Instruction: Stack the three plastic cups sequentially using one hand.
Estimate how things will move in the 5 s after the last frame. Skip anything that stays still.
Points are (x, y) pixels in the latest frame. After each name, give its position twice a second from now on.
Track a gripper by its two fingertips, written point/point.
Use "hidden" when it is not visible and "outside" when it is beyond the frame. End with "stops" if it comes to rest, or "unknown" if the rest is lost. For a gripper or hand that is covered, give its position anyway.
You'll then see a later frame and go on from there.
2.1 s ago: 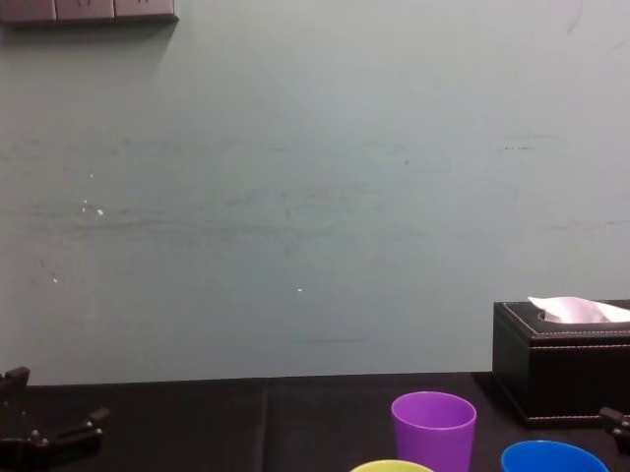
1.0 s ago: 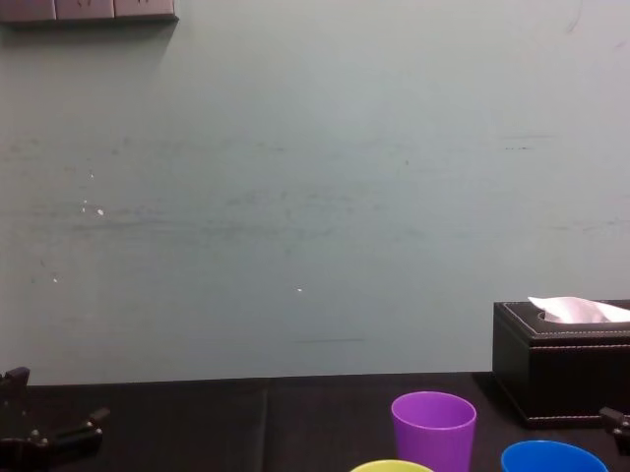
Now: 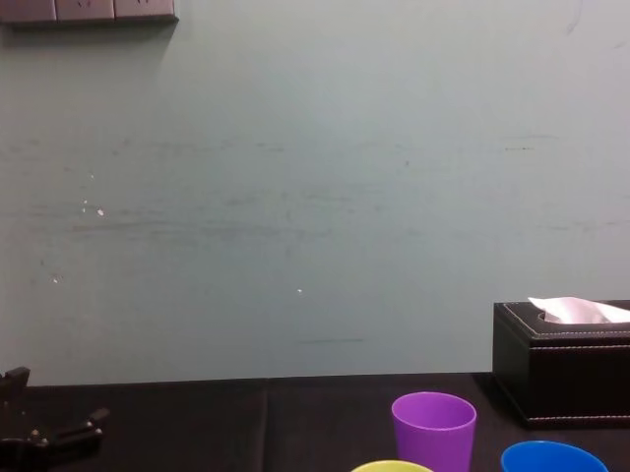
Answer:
blue plastic cup: (553, 459) (553, 459) (553, 459) (553, 459) (551, 459) (549, 458) (549, 458) (549, 457) (540, 412) (482, 347) (433, 341)
right gripper: outside outside outside outside outside outside (509, 470)/(586, 470) (502, 470)/(568, 470) (488, 402)/(547, 378) (433, 328)/(487, 313) (387, 322)/(438, 306)

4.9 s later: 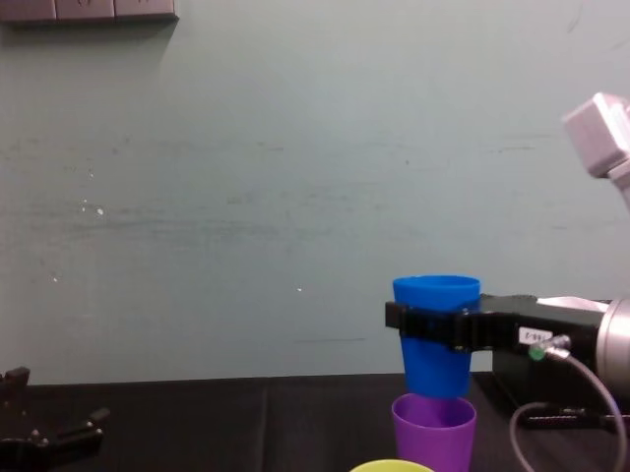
blue plastic cup: (436, 334) (428, 364) (430, 387) (433, 409) (434, 429) stops
right gripper: (390, 315)/(441, 300) (380, 346)/(433, 328) (383, 370)/(435, 349) (385, 385)/(441, 363) (382, 387)/(444, 365) (384, 380)/(448, 357) (392, 348)/(458, 324) (424, 341)/(491, 315) (486, 455)/(550, 412) outside outside

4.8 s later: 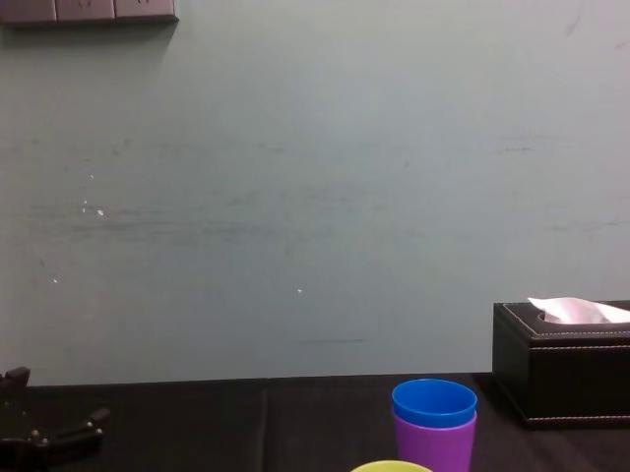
yellow plastic cup: (392, 467) (392, 467) (392, 467) (392, 460) (396, 427) (399, 393) (413, 359) (428, 325) (434, 335) (436, 355) (433, 372)
right gripper: outside outside outside outside outside (359, 388)/(425, 356) (376, 350)/(438, 324) (393, 312)/(450, 292) (399, 323)/(455, 302) (401, 344)/(458, 322) (399, 361)/(453, 336)

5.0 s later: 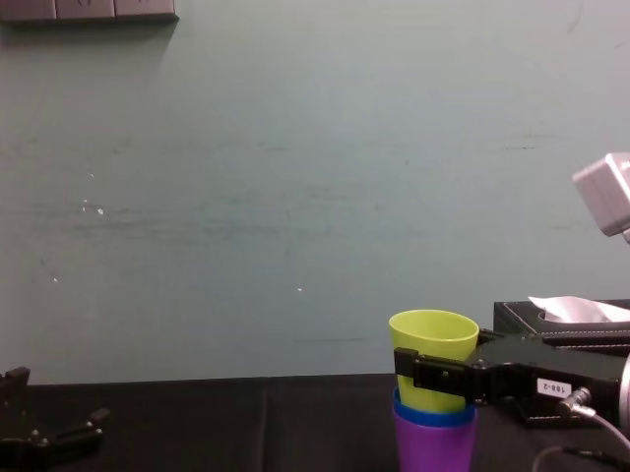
yellow plastic cup: (433, 372) (431, 381) (433, 409) (434, 420) stops
right gripper: (399, 361)/(453, 336) (396, 370)/(450, 345) (393, 373)/(450, 347) (402, 361)/(463, 337) (419, 338)/(486, 319) (461, 360)/(537, 341) (499, 398)/(581, 377) stops

